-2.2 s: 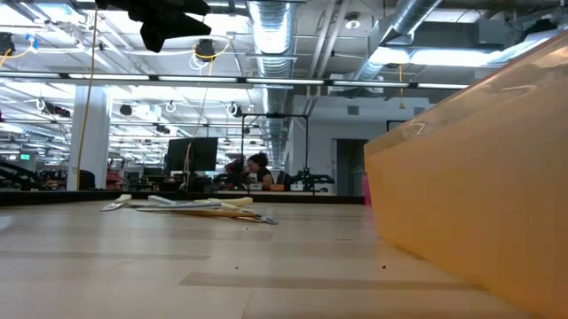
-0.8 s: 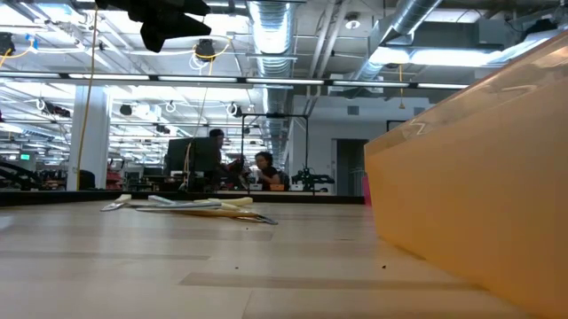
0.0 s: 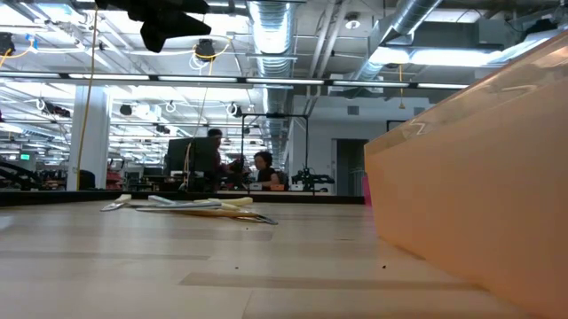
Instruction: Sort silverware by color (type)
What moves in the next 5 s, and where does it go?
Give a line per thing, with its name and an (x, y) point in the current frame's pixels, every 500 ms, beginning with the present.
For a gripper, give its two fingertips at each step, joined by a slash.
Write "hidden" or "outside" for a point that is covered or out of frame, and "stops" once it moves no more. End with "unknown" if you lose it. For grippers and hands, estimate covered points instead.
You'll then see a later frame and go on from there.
robot's left gripper: (210, 30)/(210, 12) (212, 13)/outside (211, 23)/(210, 1) (210, 40)/(209, 18) (209, 43)/(207, 24) (210, 44)/(207, 26) (212, 45)/(208, 28) (213, 45)/(209, 29) (211, 76)/(206, 59) (212, 71)/(207, 52) (216, 62)/(210, 43)
robot's right gripper: outside outside outside outside outside/(335, 9) outside outside outside (441, 21)/(433, 40) (444, 37)/(436, 55) (443, 38)/(436, 55)

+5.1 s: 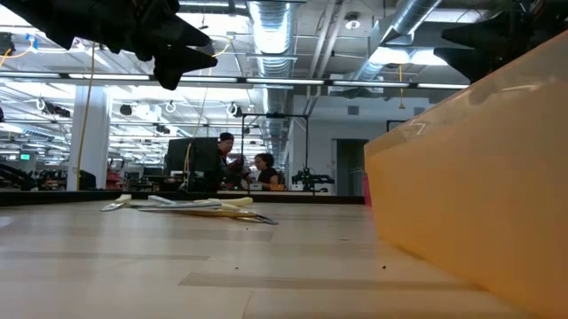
robot's left gripper: (216, 61)/(211, 43) (216, 62)/(212, 44) (216, 62)/(211, 44) (216, 63)/(211, 44) (215, 67)/(210, 48) (190, 108)/(181, 98) (178, 135)/(169, 129) (176, 154)/(166, 153) (197, 145)/(194, 143) (202, 141)/(205, 139) (212, 150)/(217, 149)
robot's right gripper: (443, 38)/(436, 55) (444, 38)/(436, 56) (443, 39)/(436, 56) (443, 39)/(436, 56) (443, 42)/(435, 59) (443, 42)/(435, 59) (442, 45)/(435, 61) (442, 47)/(435, 64) (442, 49)/(435, 65) (439, 52)/(434, 68) (439, 53)/(434, 69)

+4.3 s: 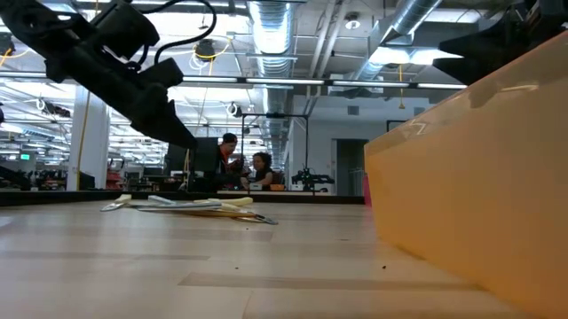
yellow-handled knife: (211, 203) (211, 203) (211, 203) (211, 203) (213, 203) (220, 194) (236, 174) (245, 139) (255, 90) (255, 73) (255, 56)
gray-handled utensil: (174, 203) (174, 203) (174, 203) (174, 203) (171, 204) (175, 197) (175, 190) (169, 205) stops
robot's left gripper: (196, 148)/(199, 146) (205, 142)/(209, 140) (216, 170)/(223, 171) (209, 208)/(216, 212) (209, 217)/(210, 218) (221, 202)/(222, 202) (240, 176)/(242, 176) (266, 136)/(267, 134) (275, 80)/(275, 77) (276, 58)/(276, 55) (275, 42)/(274, 38)
robot's right gripper: (440, 50)/(434, 67) (439, 52)/(434, 68) (439, 56)/(434, 72) (439, 57)/(434, 72) (439, 57)/(433, 73) (439, 61)/(433, 77) (439, 61)/(433, 77) (439, 61)/(433, 77) (437, 57)/(433, 74) (412, 48)/(412, 63) (340, 30)/(348, 49)

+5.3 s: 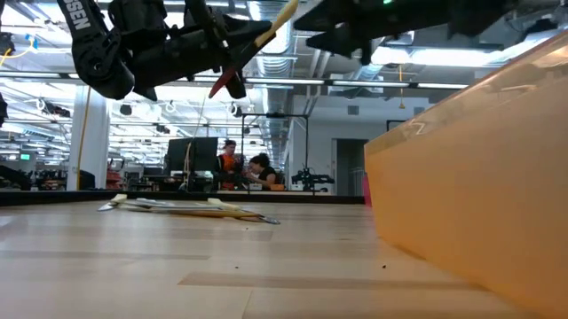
yellow-handled knife: (255, 46) (255, 42) (256, 41) (256, 41) (261, 49) (274, 53) (300, 56) (332, 38) (354, 8) hidden (532, 41)
robot's left gripper: (274, 32)/(273, 28) (272, 24)/(271, 20) (273, 24)/(271, 20) (272, 24)/(271, 19) (275, 35)/(273, 26) (281, 62)/(277, 38) (280, 91)/(278, 68) (278, 91)/(274, 64) (274, 83)/(265, 52) (275, 84)/(267, 54) (276, 90)/(269, 59)
robot's right gripper: (293, 29)/(307, 46) (269, 11)/(282, 30) (269, 1)/(279, 21) (272, 13)/(275, 17) (272, 22)/(275, 27) (276, 26)/(279, 31) (298, 56)/(301, 61) (331, 28)/(334, 35) outside/(365, 9) outside/(412, 6) (460, 35)/(465, 52)

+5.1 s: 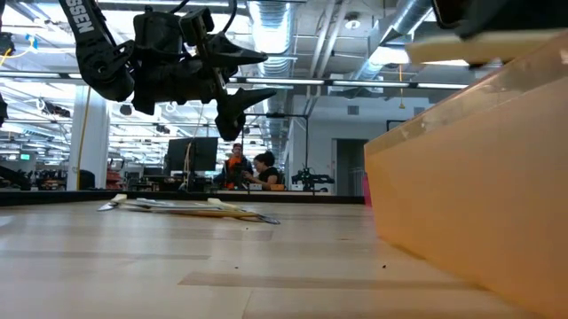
yellow-handled knife: (537, 43) (517, 58) (498, 77) (496, 96) hidden hidden hidden hidden hidden hidden hidden
robot's right gripper: (467, 39)/(473, 56) (483, 53)/(489, 66) (468, 78)/(472, 88) (485, 119)/(490, 125) (512, 134)/(518, 140) (519, 161)/(526, 166) (510, 159)/(516, 164) (485, 167)/(493, 173) (490, 197)/(497, 200) (501, 210)/(510, 213) (484, 206)/(502, 214)

